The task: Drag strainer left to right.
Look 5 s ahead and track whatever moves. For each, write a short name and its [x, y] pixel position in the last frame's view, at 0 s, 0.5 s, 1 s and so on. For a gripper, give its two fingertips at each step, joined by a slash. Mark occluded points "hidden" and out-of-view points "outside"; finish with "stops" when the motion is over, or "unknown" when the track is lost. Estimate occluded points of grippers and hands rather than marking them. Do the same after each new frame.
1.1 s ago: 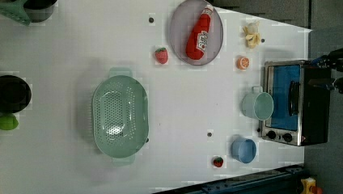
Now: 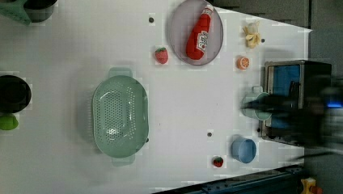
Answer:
green plastic strainer: [120, 116] [120, 116] [123, 117] [131, 118] [138, 116] [144, 112] [169, 110] [188, 105] [206, 99] [218, 100] [226, 100]
black robot gripper: [241, 107]/[257, 131] [183, 109]/[195, 137] [146, 111]/[156, 139] [142, 110]/[149, 136] [144, 107]/[149, 132] [153, 100]/[157, 126] [172, 102]/[174, 125] [190, 97]/[192, 120] [208, 92]/[210, 114] [221, 92]/[223, 114] [228, 93]/[230, 114]

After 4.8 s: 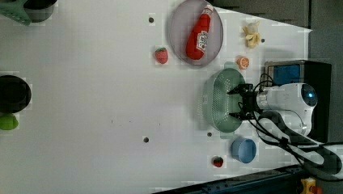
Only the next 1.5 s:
black robot gripper: [227, 93]/[229, 114] [231, 92]/[233, 113] [259, 92]/[266, 116] outside

